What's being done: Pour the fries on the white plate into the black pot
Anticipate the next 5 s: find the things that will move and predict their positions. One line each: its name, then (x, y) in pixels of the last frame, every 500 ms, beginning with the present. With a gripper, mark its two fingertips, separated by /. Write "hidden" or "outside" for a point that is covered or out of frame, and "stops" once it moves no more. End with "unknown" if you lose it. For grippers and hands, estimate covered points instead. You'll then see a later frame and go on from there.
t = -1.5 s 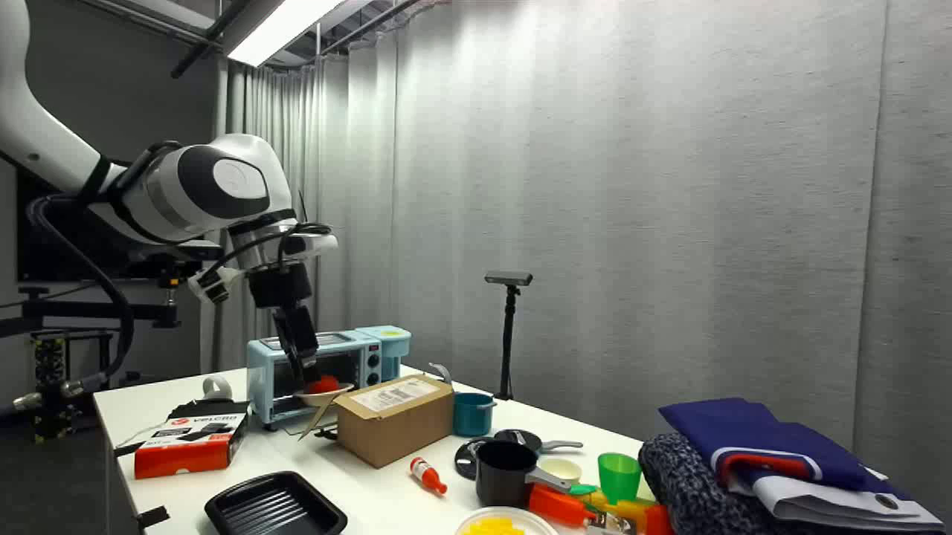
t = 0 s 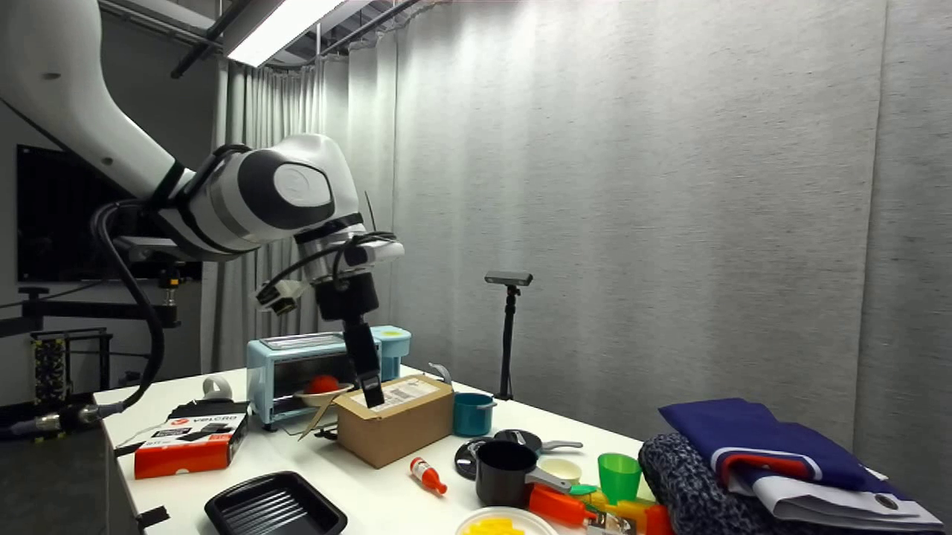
gripper: (377, 403)/(371, 389) (457, 437)/(454, 406) (484, 459)/(466, 430) (514, 464)/(494, 440) (514, 464)/(494, 440) (547, 492)/(520, 466) (556, 530)/(523, 486) outside/(529, 493) outside/(530, 494) outside/(539, 518) outside/(551, 529)

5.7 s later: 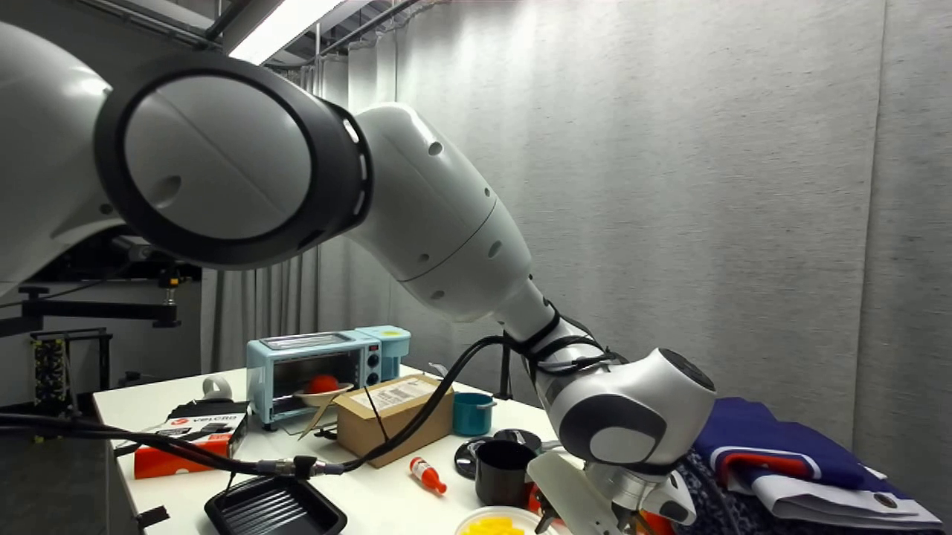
white plate: (506, 532) (506, 532) (506, 532) (493, 530) (485, 529) (485, 522) (485, 525) (486, 531) (483, 531) stops
yellow toy fries: (492, 531) (492, 531) (492, 531) (477, 529) (467, 529) (489, 523) (492, 526) (490, 530) stops
gripper: outside outside/(536, 527) outside/(532, 518) outside/(521, 507) outside/(531, 534) outside outside outside/(520, 520) outside/(519, 517) outside/(507, 507) outside/(513, 515)

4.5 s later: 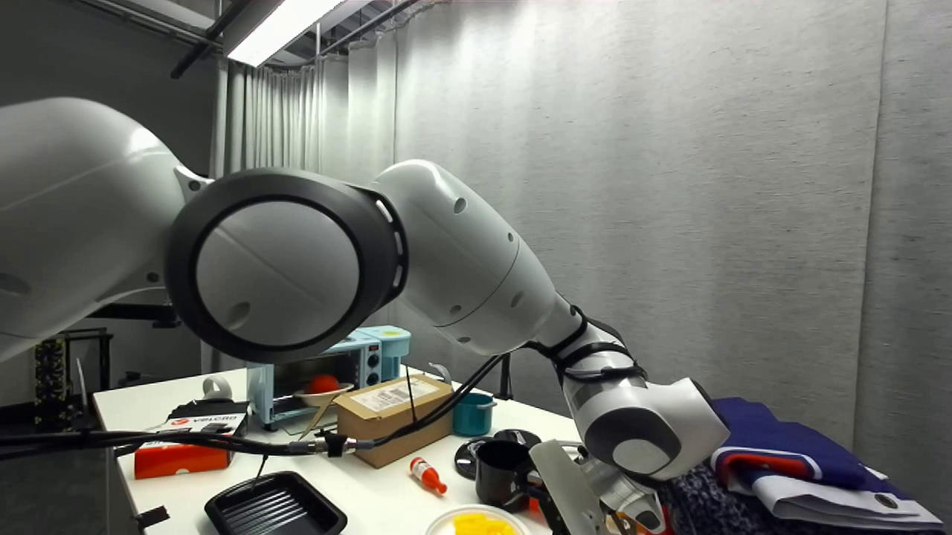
white plate: (478, 531) (478, 531) (460, 526) (433, 519) (438, 497) (446, 498) (447, 507) (444, 520) (449, 530) (459, 534) (458, 534)
yellow toy fries: (485, 529) (485, 529) (468, 523) (442, 515) (448, 495) (457, 496) (459, 504) (458, 516) (466, 522) (478, 524) (478, 526)
gripper: outside/(508, 507) outside/(512, 515) outside/(487, 506) outside/(474, 511) (479, 522)/(477, 516) (491, 521)/(489, 516) (498, 530)/(495, 526) outside outside outside outside

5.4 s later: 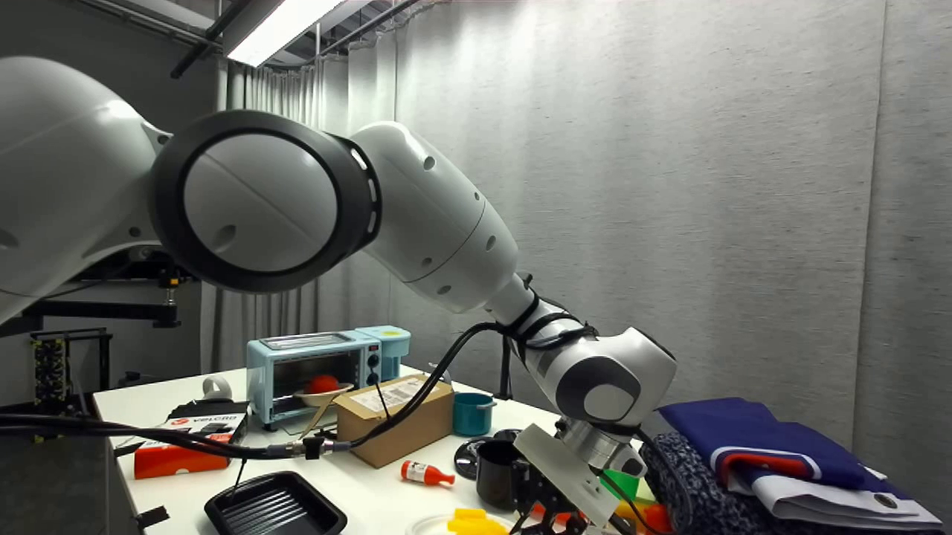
white plate: (458, 534) (455, 529) (444, 516) (433, 500) (433, 488) (466, 470) (495, 450) (511, 451) (520, 452) (524, 452) (530, 449)
yellow toy fries: (478, 526) (469, 520) (453, 507) (432, 491) (431, 479) (465, 464) (495, 444) (513, 446) (522, 447) stops
gripper: outside outside/(513, 532) (496, 506)/(492, 503) (479, 479)/(476, 476) (479, 474)/(476, 470) (513, 462)/(511, 458) (541, 442)/(538, 438) (560, 448)/(557, 444) (567, 447)/(565, 443) (574, 439)/(570, 436) (582, 420)/(578, 417)

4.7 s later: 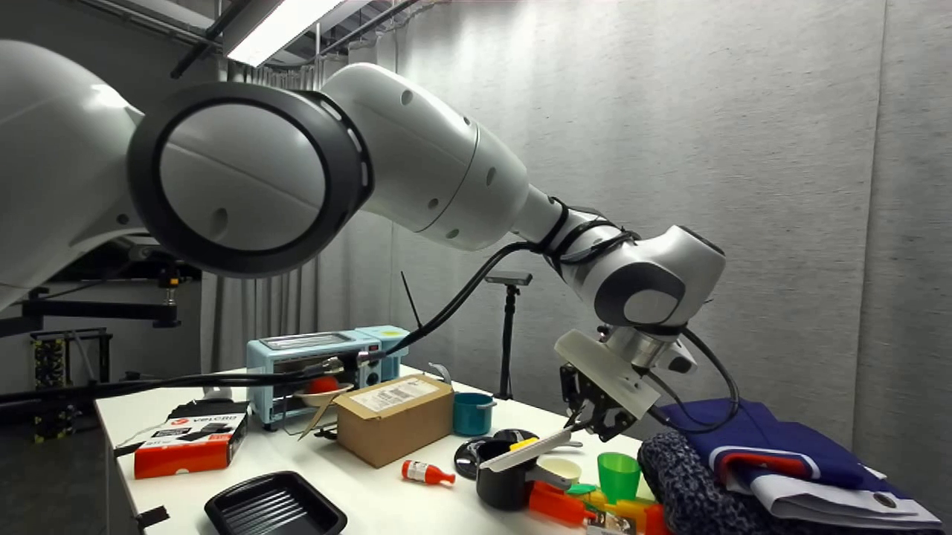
white plate: (527, 452) (533, 446) (541, 440) (544, 436) (540, 434) (541, 439) (543, 428) (535, 428) (535, 429) (532, 420) (527, 410)
yellow toy fries: (527, 446) (526, 446) (527, 447) (529, 451) (523, 452) (523, 453) (510, 458) (504, 477) stops
gripper: (574, 435)/(570, 431) (583, 412)/(579, 409) (580, 417)/(576, 414) (583, 397)/(578, 396) (571, 405)/(567, 404) (578, 410)/(574, 409) (575, 392)/(571, 391) (562, 390)/(558, 389) (564, 393)/(560, 393) (564, 377)/(560, 377) (552, 372)/(548, 371)

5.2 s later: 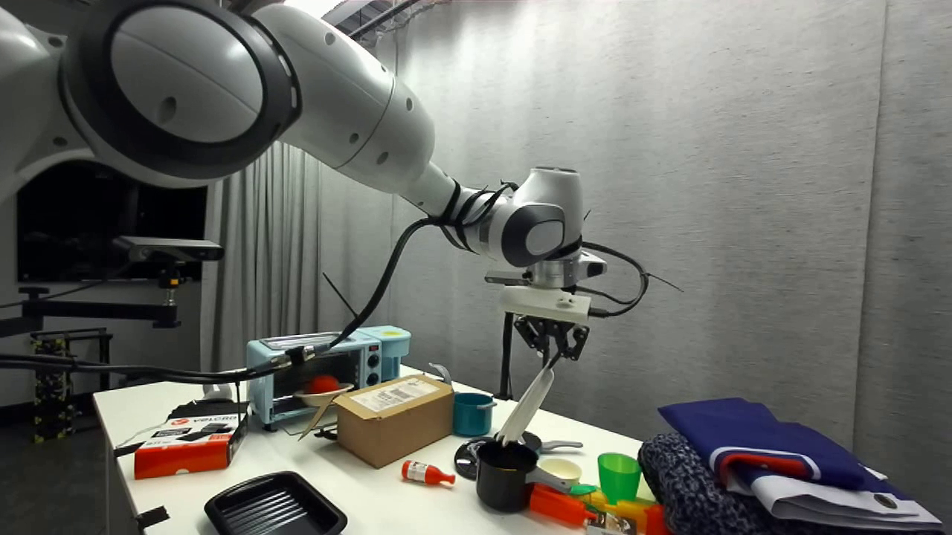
white plate: (525, 407) (520, 415) (496, 451) (478, 490) (467, 523) (473, 534) stops
gripper: (553, 370)/(549, 369) (563, 375)/(558, 373) (546, 419)/(542, 416) (534, 468)/(530, 464) (520, 509)/(516, 504) (521, 533)/(518, 528) outside/(519, 532) outside outside/(526, 519) (592, 503)/(540, 470) (598, 454)/(544, 441)

